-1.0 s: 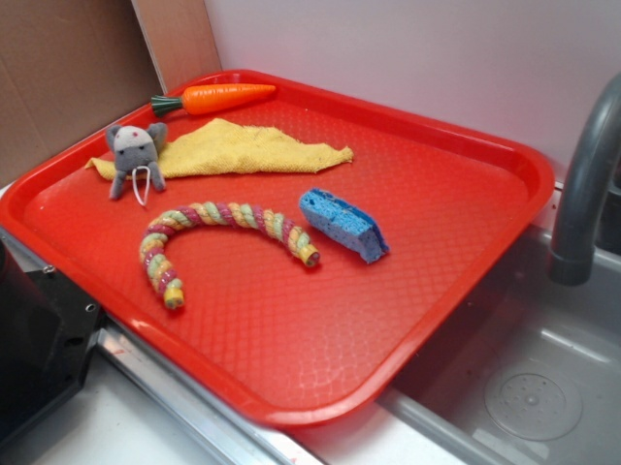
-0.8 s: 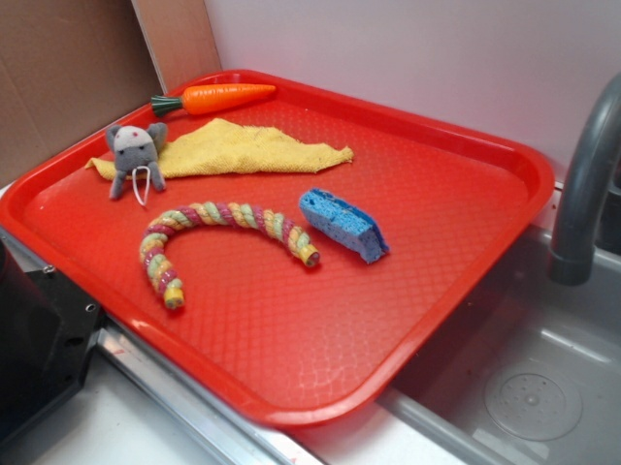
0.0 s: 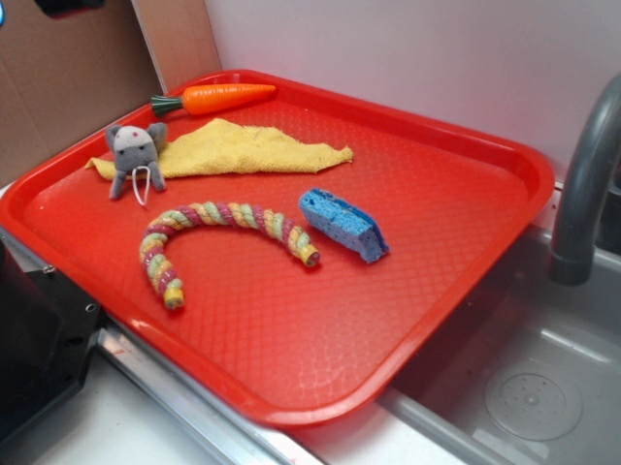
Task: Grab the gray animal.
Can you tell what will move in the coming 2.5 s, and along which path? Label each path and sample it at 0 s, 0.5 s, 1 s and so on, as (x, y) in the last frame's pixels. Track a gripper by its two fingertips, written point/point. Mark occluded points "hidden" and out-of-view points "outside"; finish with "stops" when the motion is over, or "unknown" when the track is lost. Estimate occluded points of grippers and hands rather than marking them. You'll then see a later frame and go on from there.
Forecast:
gray plush animal: (137, 157) (137, 157) (137, 157) (138, 155) (128, 147) (115, 106)
robot's right gripper: (5, 31)/(88, 12) (52, 80)/(129, 59) (90, 117)/(159, 103) (111, 159)/(177, 151) (129, 165)/(178, 157) (116, 118)/(165, 115)

